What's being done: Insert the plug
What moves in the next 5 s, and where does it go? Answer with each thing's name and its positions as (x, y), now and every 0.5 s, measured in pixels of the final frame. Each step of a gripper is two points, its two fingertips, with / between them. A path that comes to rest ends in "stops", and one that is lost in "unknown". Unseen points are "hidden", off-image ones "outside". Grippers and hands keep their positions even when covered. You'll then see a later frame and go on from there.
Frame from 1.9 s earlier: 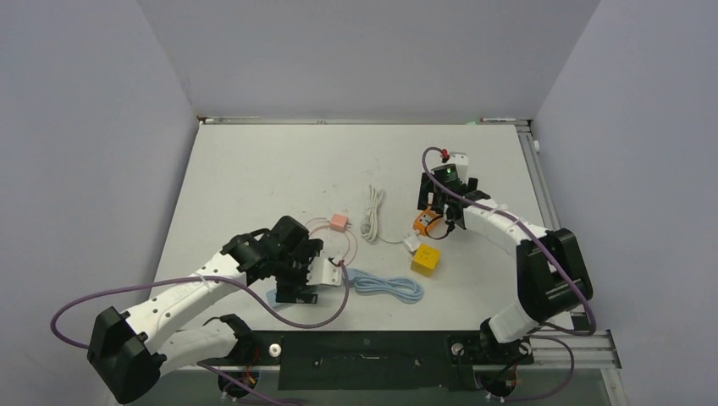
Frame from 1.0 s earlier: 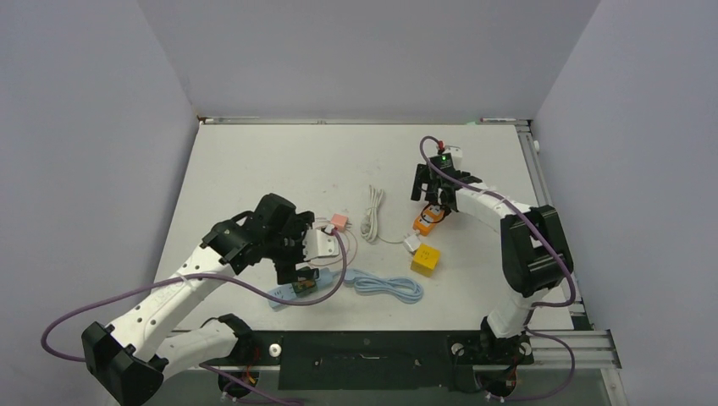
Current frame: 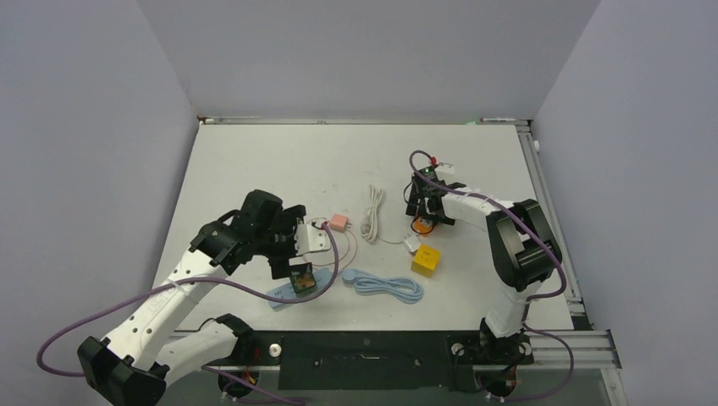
orange power strip: (433, 212) (444, 144) (459, 119) hidden hidden (379, 219) (380, 216) (379, 218) (374, 227) stops
bundled white cord: (372, 214) (397, 202) (444, 207) (467, 222) (462, 225) (457, 228) stops
robot's left gripper: (296, 229)/(300, 266) (295, 228)/(300, 266) (294, 227)/(299, 265) (294, 228)/(299, 265) (293, 228)/(298, 265) (292, 227)/(298, 264) (292, 227)/(298, 264) (295, 224)/(304, 260) (346, 199)/(344, 233) (377, 200)/(368, 230) (377, 215)/(364, 240)
robot's right gripper: (417, 213)/(444, 219) (437, 156)/(454, 162) (457, 116)/(479, 112) (450, 155)/(465, 141) (405, 210)/(408, 193) (382, 225)/(383, 210) (381, 224)/(385, 197) (378, 195)/(397, 172) (434, 200)/(465, 200) (429, 218)/(459, 216) (436, 224)/(462, 223)

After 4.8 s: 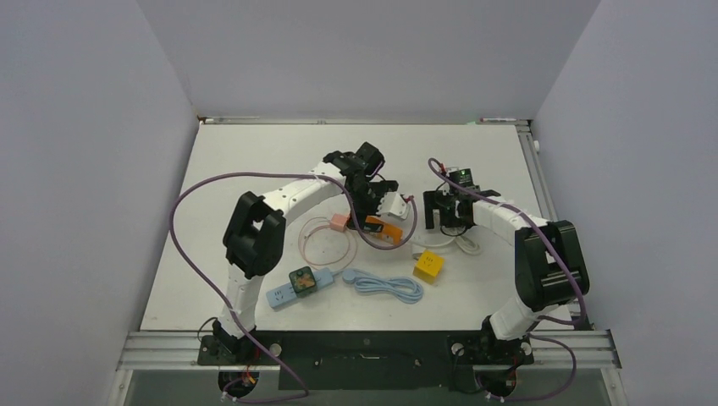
orange power strip: (376, 228) (376, 228) (377, 229) (376, 228) (380, 227) (389, 229) (389, 223) (387, 216) (387, 221) (387, 228) (387, 229)
bundled white cord: (455, 231) (458, 231) (461, 230) (464, 226) (463, 224) (464, 220) (469, 214) (474, 209) stops
robot's left gripper: (379, 206)/(368, 234) (376, 222)/(369, 235) (377, 221)/(368, 241) (374, 219)/(370, 237) (375, 222)/(373, 230) (388, 230)/(388, 237) (384, 230)/(387, 234) (381, 213)/(386, 224) (382, 227)/(384, 231) (383, 233)/(385, 235) (383, 234)/(386, 235)
robot's right gripper: (428, 225)/(458, 223) (448, 220)/(463, 220) (452, 209)/(483, 212) (450, 211)/(481, 221) (451, 220)/(463, 224) (469, 201)/(477, 202) (473, 206)/(481, 208) (461, 191)/(487, 201) (427, 190)/(450, 194) (402, 208)/(415, 210) (400, 214)/(418, 220)

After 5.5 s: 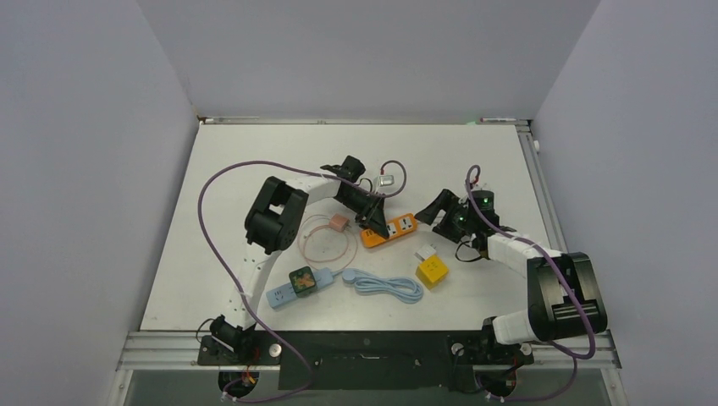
yellow cube plug: (432, 270) (432, 270) (432, 270) (432, 270) (432, 270) (432, 270) (430, 272) (430, 280) (432, 281) (409, 226) (390, 229)
robot's left gripper: (386, 238)/(389, 237) (388, 237)/(391, 236) (385, 235)/(395, 234) (376, 206)/(390, 220) (369, 212)/(381, 234) (362, 199)/(376, 221) (340, 173)/(362, 194) (329, 181)/(352, 200) (327, 179)/(350, 199) (329, 181)/(341, 217) (348, 204)/(350, 246)
robot's right gripper: (416, 216)/(434, 228) (425, 209)/(437, 222) (429, 214)/(430, 216) (431, 214)/(437, 220) (424, 208)/(446, 226) (424, 223)/(451, 236) (415, 260)/(444, 267) (409, 274)/(441, 276) (421, 277)/(441, 278) (402, 230)/(423, 225) (385, 252)/(396, 230)

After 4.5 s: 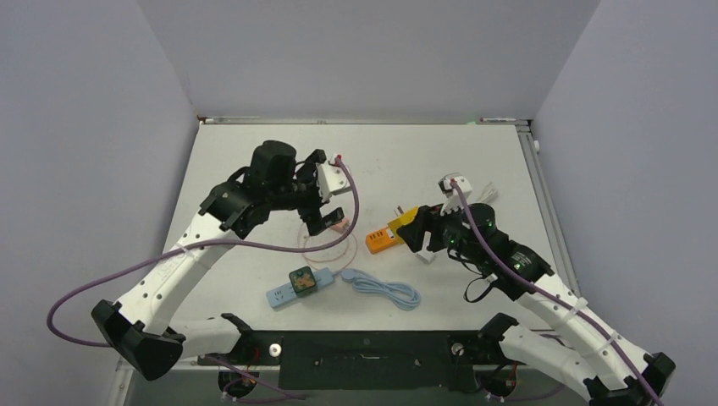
yellow cube plug: (407, 222) (389, 230) (370, 237) (357, 244) (356, 247) (358, 245) (363, 224) (362, 210) (361, 203) (365, 195) (398, 214)
robot's left gripper: (331, 182)/(342, 220) (348, 205)/(350, 248) (347, 225)/(342, 264) (352, 225)/(346, 259) (358, 232)/(349, 261) (359, 234)/(352, 255) (357, 207)/(362, 232) (352, 197)/(361, 220) (351, 193)/(362, 217) (338, 178)/(359, 215) (299, 202)/(324, 224)
robot's right gripper: (400, 230)/(420, 223) (383, 252)/(393, 230) (365, 250)/(370, 230) (358, 252)/(362, 238) (355, 250)/(357, 238) (355, 254)/(360, 239) (357, 235)/(364, 218) (352, 212)/(358, 197) (355, 210)/(357, 201) (361, 194)/(374, 188) (397, 213)/(418, 209)

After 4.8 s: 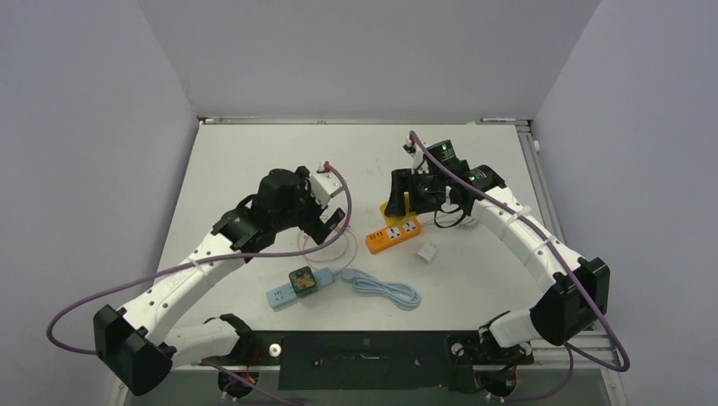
yellow cube plug: (396, 213) (402, 217) (404, 219) (404, 221) (410, 222) (416, 220) stops
robot's left gripper: (314, 195)/(337, 223) (289, 214)/(315, 235) (280, 220)/(306, 240) stops
robot's right gripper: (388, 213)/(408, 209) (401, 212)/(423, 207) (393, 221)/(415, 213) (390, 223)/(411, 215) (402, 226)/(423, 219) stops

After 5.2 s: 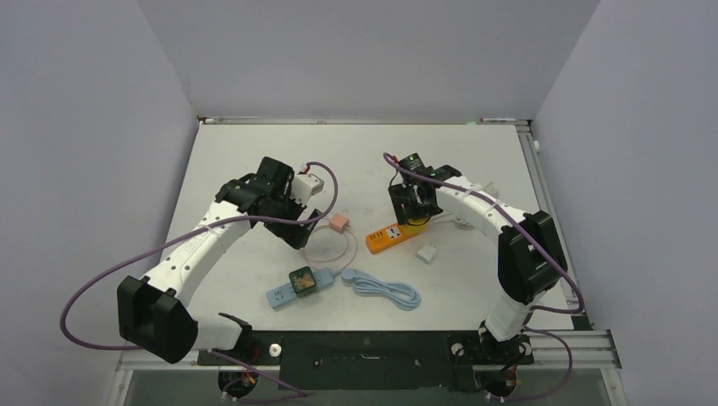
robot's left gripper: (279, 224)/(305, 244) (280, 224)/(305, 244) (280, 224)/(305, 244) (280, 225)/(305, 244) (279, 225)/(304, 245) (280, 224)/(304, 244) (258, 209)/(287, 218) (255, 209)/(283, 215) stops
robot's right gripper: (404, 222)/(425, 216) (404, 222)/(425, 216) (406, 223)/(427, 216) (405, 223)/(426, 217) (404, 223)/(425, 217) (393, 213)/(424, 205) (344, 202)/(372, 186) (328, 233)/(347, 214) (329, 227)/(342, 213) (333, 230)/(343, 220) (333, 222)/(344, 213)

